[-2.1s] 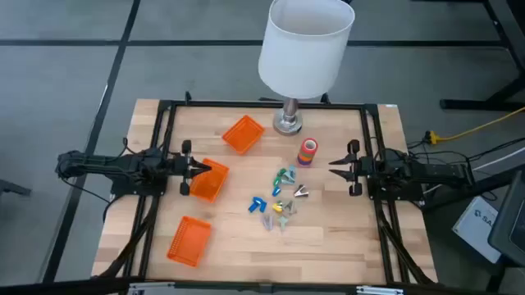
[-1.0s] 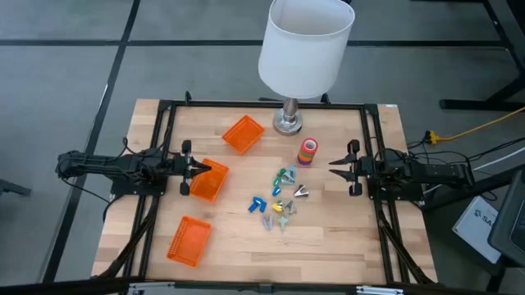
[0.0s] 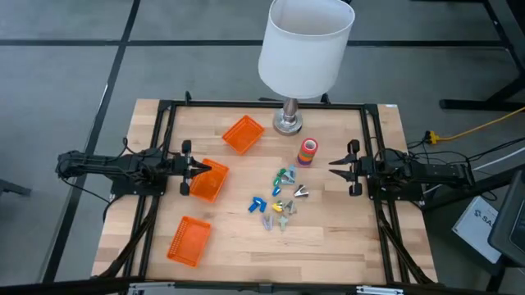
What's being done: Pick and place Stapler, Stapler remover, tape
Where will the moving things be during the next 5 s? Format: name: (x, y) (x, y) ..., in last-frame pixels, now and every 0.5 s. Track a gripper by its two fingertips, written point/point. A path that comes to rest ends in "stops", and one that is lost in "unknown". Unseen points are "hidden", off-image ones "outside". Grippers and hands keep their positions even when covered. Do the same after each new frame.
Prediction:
gray-blue staple remover: (290, 171) (290, 171) (290, 171) (290, 171) (290, 171) (290, 171) (290, 171) (290, 171) (287, 170) (272, 166) (264, 166)
green mini stapler: (276, 181) (276, 181) (276, 181) (276, 181) (276, 181) (276, 181) (276, 181) (276, 181) (275, 183) (267, 189) (267, 189)
robot's right gripper: (329, 170)/(329, 164) (328, 171)/(328, 165) (328, 177)/(327, 171) (317, 170)/(317, 164) (294, 173)/(294, 167) (296, 169)/(296, 164) (297, 173)/(296, 168) (295, 173)/(294, 169) (290, 170)/(290, 169) (271, 156)/(271, 156) (268, 151)/(268, 150)

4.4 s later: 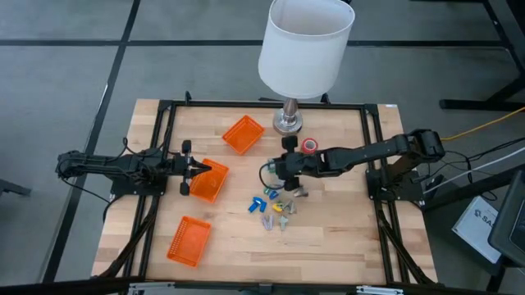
gray-blue staple remover: (273, 166) (266, 166) (258, 166) (250, 166) (250, 149) (251, 135) (253, 129) (251, 130) (248, 132) stops
robot's right gripper: (274, 159)/(274, 159) (269, 151)/(269, 151) (263, 153)/(263, 153) (252, 161)/(252, 160) (249, 152)/(249, 151) (254, 129)/(254, 129) (257, 126)/(257, 126) (257, 127)/(257, 125) (254, 131)/(255, 129) (250, 145)/(250, 142) (253, 146)/(252, 138)

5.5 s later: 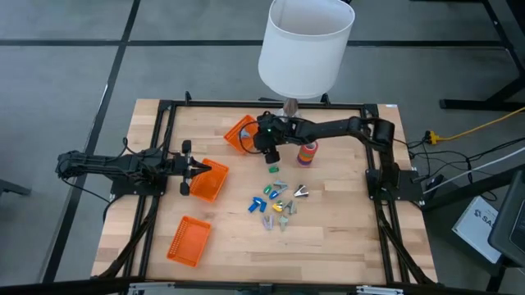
orange plastic basket: (245, 134) (249, 134) (257, 141) (260, 144) (262, 148) stops
gray-blue staple remover: (245, 134) (248, 134) (258, 146) (260, 150) (262, 154) stops
robot's right gripper: (257, 145)/(255, 135) (259, 143)/(258, 139) (266, 154)/(265, 153) (274, 161)/(274, 159) (275, 162)/(274, 159) (274, 165)/(272, 157) (296, 188)/(294, 181) (306, 195)/(306, 188) (316, 211)/(315, 204) (314, 210)/(312, 203) (308, 199)/(306, 192)

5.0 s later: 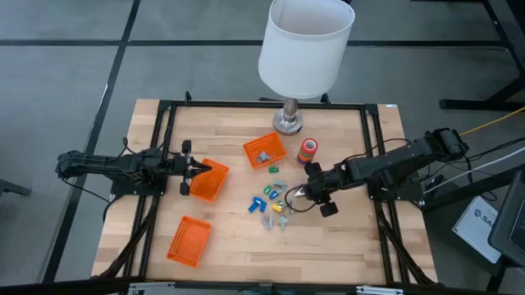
black staple remover: (301, 192) (301, 192) (301, 192) (301, 192) (301, 191) (300, 190) (292, 189) (282, 175) (271, 151) stops
robot's right gripper: (308, 199)/(306, 192) (307, 199)/(305, 193) (305, 200)/(304, 193) (306, 200)/(305, 193) (305, 196)/(305, 192) (306, 194)/(306, 193) (297, 194)/(297, 194) (283, 181)/(283, 181) (276, 154)/(276, 154) (273, 152)/(273, 152) (267, 150)/(268, 147)

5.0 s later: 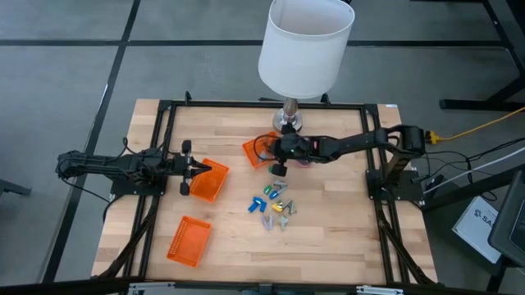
pale teal staple remover: (281, 186) hidden hidden hidden hidden hidden (282, 190) (282, 182) (276, 165) (270, 152) (272, 152)
robot's right gripper: (267, 150)/(268, 147) (268, 163)/(268, 159) (280, 190)/(280, 186) (282, 194)/(281, 190) (282, 194)/(281, 190) (278, 191)/(278, 190) (283, 194)/(283, 194) (287, 187)/(287, 187) (278, 170)/(278, 170) (272, 157)/(272, 157) (275, 152)/(275, 152)

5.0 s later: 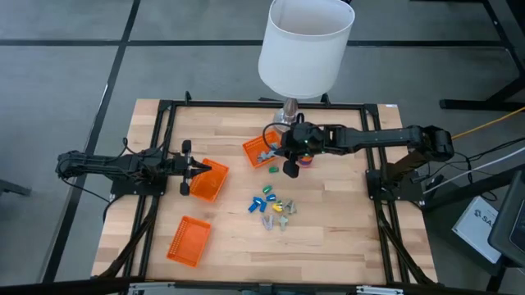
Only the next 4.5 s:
robot's right gripper: (275, 152)/(275, 152) (274, 151)/(274, 151) (268, 144)/(268, 144) (270, 140)/(271, 138) (268, 146)/(270, 141) (267, 161)/(268, 156) (266, 168)/(268, 163) (266, 170)/(266, 169) (267, 184)/(267, 184) (274, 201)/(274, 200)

